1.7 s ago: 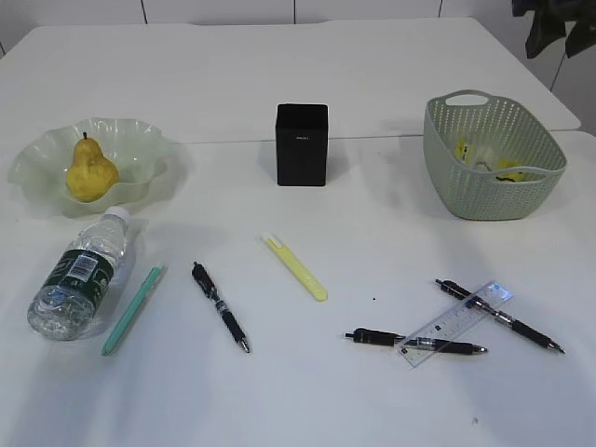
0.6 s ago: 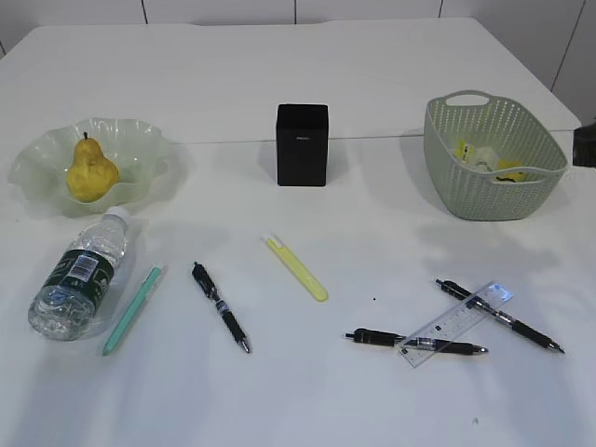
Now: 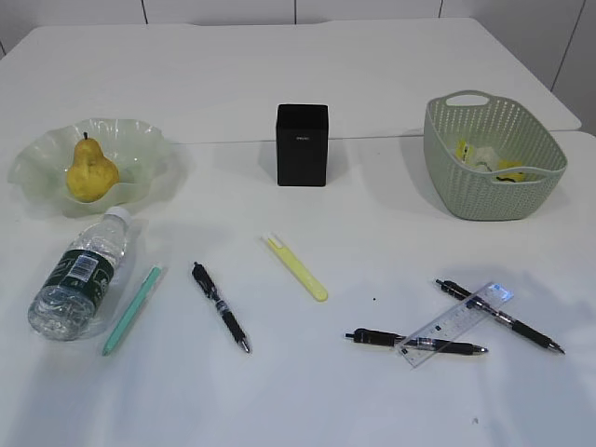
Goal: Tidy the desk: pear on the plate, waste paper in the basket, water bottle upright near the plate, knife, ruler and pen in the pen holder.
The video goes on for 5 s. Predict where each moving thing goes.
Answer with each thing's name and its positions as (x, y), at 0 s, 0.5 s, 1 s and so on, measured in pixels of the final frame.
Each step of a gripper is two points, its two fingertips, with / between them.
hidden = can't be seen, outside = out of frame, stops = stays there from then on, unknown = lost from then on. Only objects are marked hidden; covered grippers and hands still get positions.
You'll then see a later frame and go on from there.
robot's left gripper: outside outside outside outside/(36, 128) (32, 181)/(83, 174) (65, 214)/(112, 211) (67, 224)/(115, 223) (75, 231)/(122, 230) (74, 229)/(121, 228) (76, 247)/(122, 246) (73, 248)/(115, 248)

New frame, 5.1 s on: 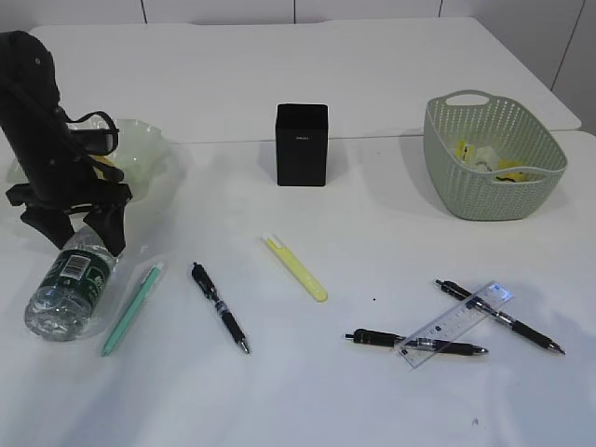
clear water bottle with green label: (74, 275) (71, 276) (71, 276) (68, 268) (64, 254) (60, 243) (51, 264) (39, 235) (29, 217) (19, 200) (14, 175)
robot's left gripper: (71, 248)/(111, 249) (71, 250)/(102, 251) (74, 251)/(100, 253) (76, 249)/(103, 250) (67, 223)/(95, 224) (63, 218)/(92, 218) (52, 234)/(82, 233) (26, 188)/(58, 187) outside/(23, 137) outside/(17, 155) outside/(7, 135)

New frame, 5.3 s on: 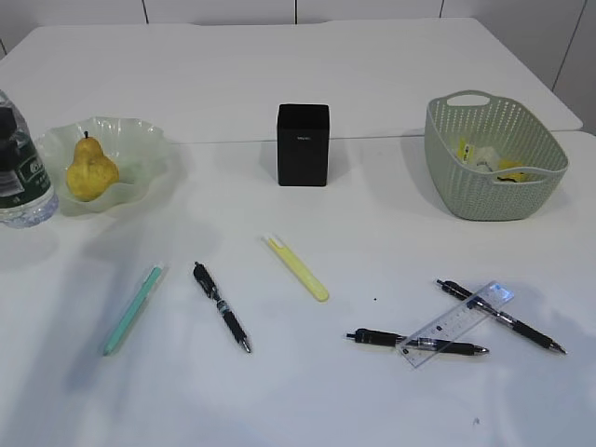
clear water bottle with green label: (13, 156) (31, 163) (47, 189) (56, 199) (61, 196) (61, 197) (58, 202) stops
robot's left gripper: outside/(8, 112) (4, 129)/(38, 131) (28, 169)/(59, 171) (44, 172)/(74, 175) (47, 172)/(76, 174) (47, 172)/(77, 174) (41, 183)/(73, 185) (36, 190)/(78, 191) (38, 189)/(84, 191) (34, 183)/(83, 185) (21, 178)/(74, 180)

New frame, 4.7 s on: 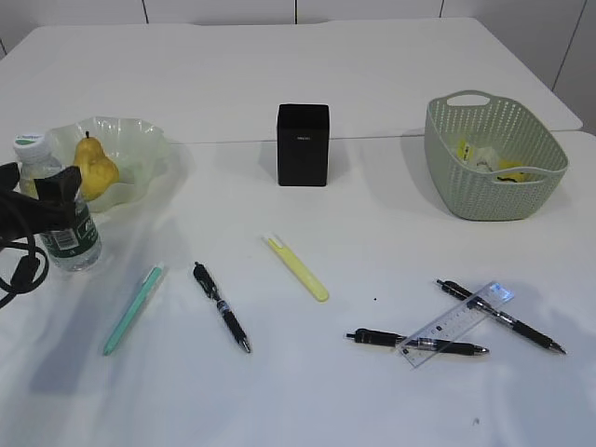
robot's left gripper: (29, 171)/(79, 173) (20, 180)/(73, 182) outside/(46, 139) outside/(15, 117) outside outside outside outside outside outside outside
robot's right gripper: outside outside outside outside outside outside outside (564, 195)/outside (444, 234)/(478, 227) (361, 173)/(391, 164) (338, 210)/(363, 197)

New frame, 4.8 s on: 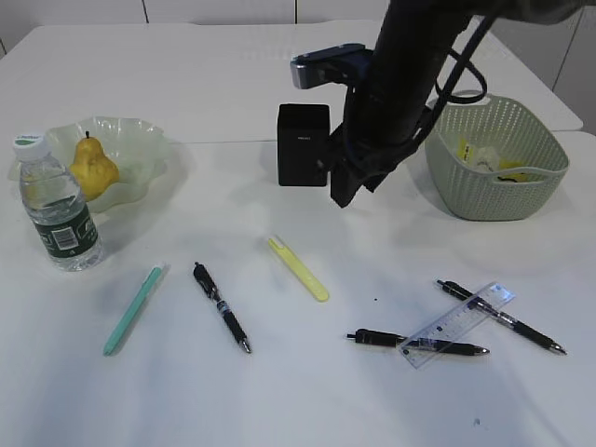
robot's right gripper: (339, 201)/(364, 187) (321, 207)/(345, 195) (282, 216)/(306, 205) (275, 220)/(299, 209) (264, 213)/(289, 203) (257, 231)/(282, 221) (265, 238)/(289, 227) (267, 242)/(291, 232) (269, 248)/(294, 238) (271, 254)/(295, 244) (274, 264)/(298, 253)

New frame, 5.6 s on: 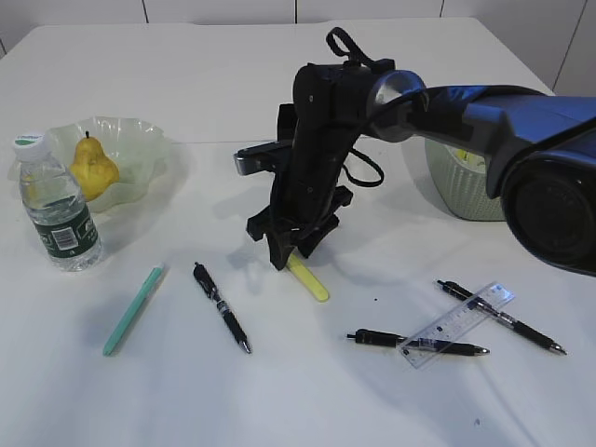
yellow utility knife: (296, 267) (298, 267) (303, 265) (302, 255) (293, 236) (284, 209) (277, 149) (270, 90) (265, 43) (286, 33) (297, 28)
robot's right gripper: (276, 264)/(301, 253) (284, 262)/(301, 254) (292, 259)/(302, 254) (292, 259)/(302, 254) (279, 241)/(289, 237) (270, 202)/(281, 199) (266, 134)/(277, 131) (255, 76)/(267, 73) (248, 12)/(260, 8) outside (284, 12)/(297, 8)

